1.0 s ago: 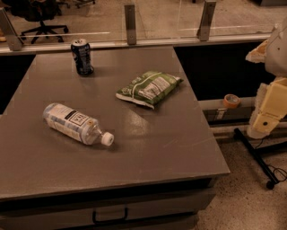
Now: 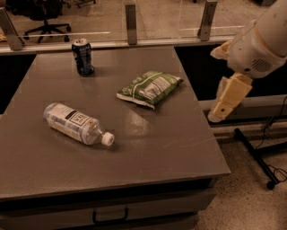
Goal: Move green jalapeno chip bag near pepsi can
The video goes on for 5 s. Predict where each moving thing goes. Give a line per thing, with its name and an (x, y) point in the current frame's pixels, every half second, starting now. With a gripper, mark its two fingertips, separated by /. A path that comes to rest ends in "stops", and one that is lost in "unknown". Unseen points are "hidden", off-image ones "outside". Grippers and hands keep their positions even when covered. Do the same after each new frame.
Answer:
green jalapeno chip bag: (150, 89) (150, 89) (150, 89) (150, 89) (149, 88) (148, 87) (147, 85) (141, 84) (129, 79) (120, 69) (110, 61)
robot gripper: (213, 118)/(212, 53) (189, 110)/(188, 52) (173, 108)/(174, 56) (163, 110)/(166, 62) (157, 107)/(160, 69) (154, 102)/(156, 76) (152, 97)/(152, 84) (147, 84)/(147, 76) (136, 74)/(135, 67) (127, 64)/(126, 57) (117, 56)/(116, 49)

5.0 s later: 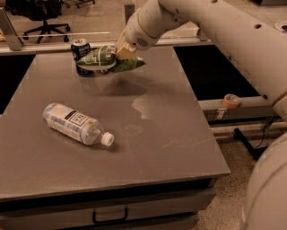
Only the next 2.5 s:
green jalapeno chip bag: (110, 61) (109, 63) (107, 73) (106, 82) stops
robot gripper: (117, 56)/(116, 49) (115, 57)/(114, 50) (115, 69)/(116, 43) (120, 81)/(125, 36) (134, 86)/(144, 37) (143, 89)/(157, 39)

